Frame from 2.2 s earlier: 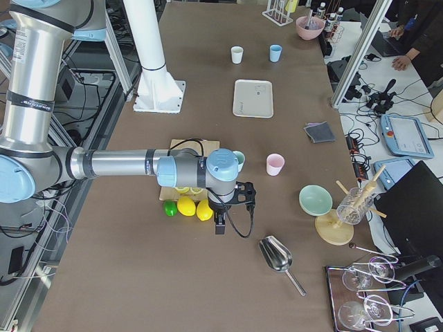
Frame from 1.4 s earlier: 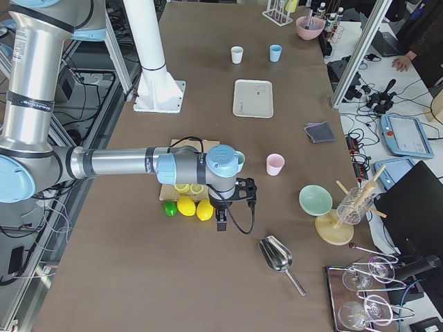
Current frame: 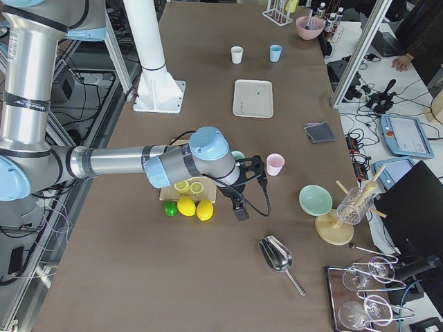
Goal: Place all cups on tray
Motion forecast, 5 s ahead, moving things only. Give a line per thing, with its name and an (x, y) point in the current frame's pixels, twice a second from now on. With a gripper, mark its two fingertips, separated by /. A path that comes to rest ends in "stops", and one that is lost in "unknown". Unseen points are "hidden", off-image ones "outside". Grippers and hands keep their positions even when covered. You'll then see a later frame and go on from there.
white cup: (237, 55) (237, 55) (237, 55) (237, 55) (237, 55) (235, 55) (240, 63) (245, 73) (246, 77) (245, 80) (245, 82)
robot's left gripper: outside (255, 4)/(251, 7) (248, 25)/(246, 29) (242, 40)/(240, 45) (239, 48)/(237, 52) (236, 54)/(236, 54) (243, 60)/(243, 60) (246, 71)/(246, 71) (245, 78)/(244, 78) (252, 71)/(251, 74) (260, 29)/(256, 36)
robot's right gripper: (240, 193)/(246, 217) (251, 181)/(252, 205) (252, 172)/(251, 194) (251, 172)/(250, 193) (251, 172)/(250, 193) (250, 173)/(249, 194) (251, 176)/(250, 196) (261, 173)/(261, 194) (266, 168)/(267, 187) (270, 162)/(270, 181) (272, 156)/(273, 174)

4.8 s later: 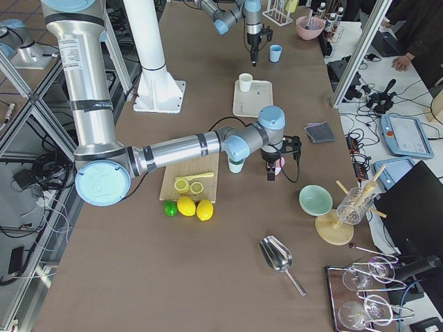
pink cup: (275, 165) (275, 165) (275, 165) (279, 152) (279, 128) (276, 106) (264, 97) stops
robot's left gripper: (259, 40)/(256, 47) (261, 13)/(256, 21) (261, 11)/(255, 18) (261, 12)/(256, 19) (268, 16)/(263, 23) (279, 25)/(276, 32) (283, 28)/(280, 35) (283, 29)/(281, 36) (281, 32)/(279, 38) (277, 40)/(275, 46) (275, 46)/(273, 50)
robot's right gripper: (271, 157)/(271, 176) (276, 157)/(277, 173) (274, 166)/(275, 178) (277, 158)/(277, 159) (280, 129)/(280, 129) (264, 103)/(264, 104) (259, 99)/(258, 100) (264, 100)/(263, 103) (269, 91)/(263, 100) (271, 80)/(265, 92) (276, 93)/(273, 108)

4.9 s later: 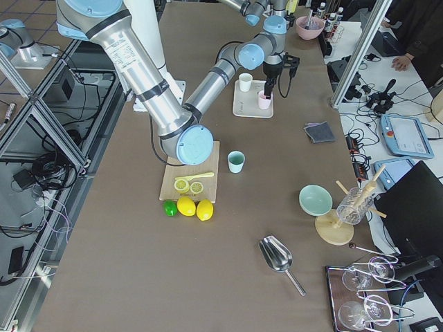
blue cup: hidden hidden hidden (267, 74) (261, 81) stops
green cup: (236, 162) (236, 162) (236, 162) (236, 162) (236, 162) (236, 162) (236, 162) (236, 162) (235, 162) (237, 153) (240, 132)
robot's left gripper: (275, 44)/(273, 49) (274, 50)/(273, 51) (277, 52)/(277, 52) (266, 70)/(266, 71) (260, 78)/(260, 79) (270, 59)/(268, 64) (274, 25)/(271, 31) stops
robot's right gripper: (274, 88)/(270, 102) (275, 112)/(274, 129) (266, 141)/(267, 159) (266, 165)/(268, 184) (268, 165)/(269, 184) (271, 155)/(270, 173) (256, 149)/(255, 165) (241, 157)/(242, 173) (236, 162)/(236, 174) (236, 162)/(236, 162) (245, 133)/(245, 133)

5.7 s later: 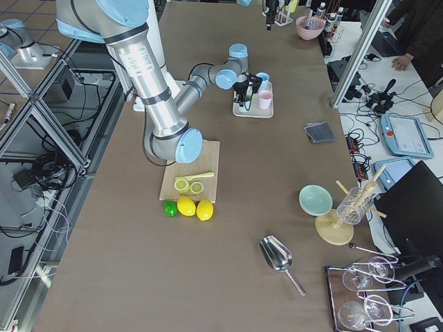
robot's left gripper: (271, 25)/(268, 31) (271, 25)/(267, 31) (271, 19)/(268, 25) outside/(262, 4) outside outside/(244, 0) outside outside stops
robot's right gripper: (242, 106)/(242, 107) (243, 102)/(241, 105) (257, 97)/(252, 108) (266, 134)/(266, 149) (241, 193)/(243, 215) (216, 222)/(214, 247) (213, 225)/(211, 250) stops

